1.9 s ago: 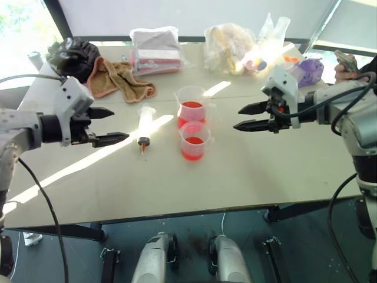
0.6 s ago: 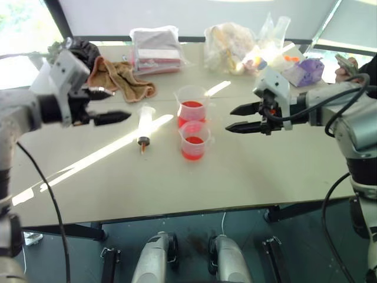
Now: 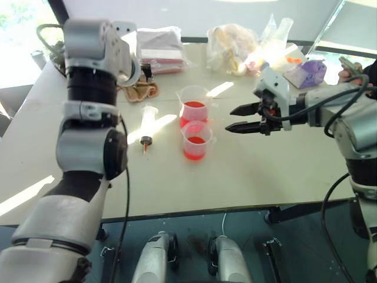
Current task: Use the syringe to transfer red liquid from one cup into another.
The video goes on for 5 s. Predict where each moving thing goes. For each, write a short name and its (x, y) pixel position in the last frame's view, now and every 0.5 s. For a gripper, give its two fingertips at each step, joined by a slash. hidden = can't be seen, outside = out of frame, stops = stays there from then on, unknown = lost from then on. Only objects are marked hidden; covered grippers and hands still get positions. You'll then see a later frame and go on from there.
clear syringe with orange tip: (148, 126) (148, 126) (148, 126) (148, 126) (147, 125) (140, 111) (176, 69) (211, 35) (204, 57) (197, 78) (198, 79)
left gripper: (150, 81)/(126, 74) (156, 100)/(132, 97) (159, 111)/(135, 110) (159, 120)/(136, 119) (154, 123)/(140, 123) (147, 106)/(134, 107) (184, 63)/(169, 64) (221, 31)/(205, 29) (214, 54)/(199, 51) (206, 77)/(193, 72) (207, 79)/(194, 73)
right gripper: (224, 129)/(229, 114) (222, 131)/(227, 117) (223, 132)/(228, 118) (224, 132)/(230, 117) (227, 132)/(233, 117) (228, 132)/(235, 118) (229, 118)/(238, 105) (232, 101)/(243, 88) (222, 77)/(230, 70) (212, 53)/(216, 51) (207, 52)/(210, 50)

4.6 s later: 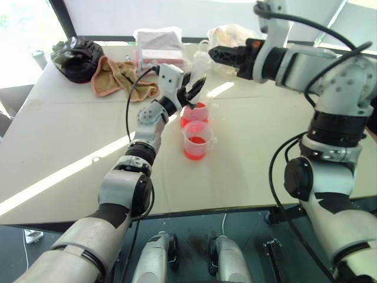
clear syringe with orange tip: (197, 78) (198, 80) (199, 81) (200, 82) (199, 81) (199, 80) (200, 78) (201, 77) (201, 77) (207, 79) (205, 81)
left gripper: (206, 77)/(193, 72) (207, 79)/(194, 73) (208, 81)/(195, 74) (209, 82)/(196, 75) (207, 82)/(194, 75) (206, 82)/(193, 75) (207, 81)/(194, 75) (208, 83)/(194, 76) (209, 83)/(195, 76) (214, 84)/(201, 77) (212, 89)/(198, 80)
right gripper: (208, 53)/(211, 51) (207, 52)/(210, 50) (206, 51)/(209, 49) (206, 51)/(208, 48) (204, 50)/(207, 47) (203, 48)/(206, 45) (206, 42)/(209, 40) (207, 41)/(210, 38) (203, 42)/(206, 40) (215, 45)/(219, 42) (228, 47)/(232, 45)

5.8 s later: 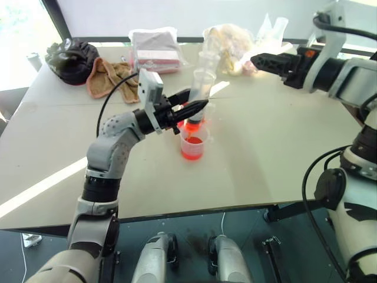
clear syringe with orange tip: (202, 87) (202, 91) (201, 96) (200, 99) (201, 102) (202, 105) (203, 108) (203, 110) (202, 111) (203, 107) (202, 100)
left gripper: (209, 101)/(193, 89) (208, 103)/(193, 92) (207, 109)/(193, 97) (206, 110)/(192, 99) (208, 113)/(193, 101) (210, 112)/(196, 101) (211, 113)/(196, 103) (211, 114)/(197, 104) (210, 115)/(196, 105) (212, 112)/(197, 102) (211, 105)/(196, 95)
right gripper: (250, 60)/(254, 57) (229, 58)/(234, 56) (207, 59)/(212, 57) (205, 64)/(210, 62) (206, 70)/(210, 67) (205, 74)/(210, 72) (204, 81)/(209, 78) (202, 87)/(208, 84) (193, 93)/(205, 85) (207, 87)/(220, 79) (240, 71)/(252, 63)

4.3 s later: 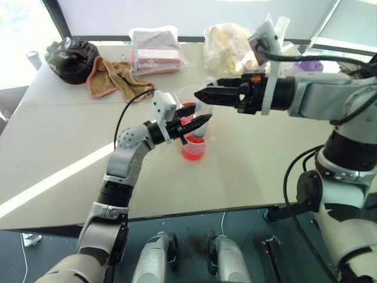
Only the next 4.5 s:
clear syringe with orange tip: (204, 110) (203, 103) (196, 96) (168, 93) (148, 112) (142, 135) (142, 138) (146, 139) stops
left gripper: (213, 114)/(198, 104) (211, 108)/(197, 97) (205, 100)/(190, 91) (177, 91)/(164, 84) (157, 109)/(144, 101) (149, 132)/(136, 125) (148, 135)/(132, 131) (149, 121)/(127, 116) (137, 105)/(117, 94) (128, 116)/(107, 101)
right gripper: (194, 94)/(207, 85) (227, 78)/(239, 70) (251, 67)/(263, 59) (244, 76)/(257, 69) (240, 82)/(253, 75) (236, 87)/(249, 81) (234, 90)/(247, 84) (231, 90)/(243, 83) (221, 110)/(230, 99) (211, 140)/(216, 123)

